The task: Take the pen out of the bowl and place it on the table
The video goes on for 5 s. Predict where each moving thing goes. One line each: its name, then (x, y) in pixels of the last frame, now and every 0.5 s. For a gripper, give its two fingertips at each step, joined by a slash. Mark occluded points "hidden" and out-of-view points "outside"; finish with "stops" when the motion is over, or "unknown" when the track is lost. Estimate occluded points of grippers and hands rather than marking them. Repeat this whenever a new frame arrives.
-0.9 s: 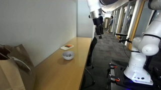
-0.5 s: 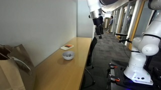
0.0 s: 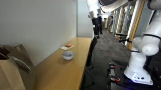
gripper: (101, 35)/(98, 38) (89, 38)/(83, 40) (77, 43)/(70, 43) (74, 47)/(67, 48) (73, 51)/(67, 52) (73, 53)/(67, 54) (73, 56)/(66, 56) (70, 56)/(67, 56) (68, 55)/(68, 55) (69, 52)/(68, 52) (73, 53)/(68, 54)

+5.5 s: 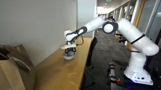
white marker with green cap: (69, 56) (69, 56) (69, 55) (69, 53) (68, 50) (67, 57) (70, 67) (71, 70) stops
gripper: (74, 55)/(68, 56) (72, 57)/(69, 57) (70, 56)/(69, 56) (70, 54)/(68, 54) (68, 50)/(67, 50) (68, 57)/(66, 58) (71, 67)/(70, 68) (72, 67)/(69, 70) (73, 58)/(67, 62) (78, 49)/(71, 52) (81, 45)/(76, 49)

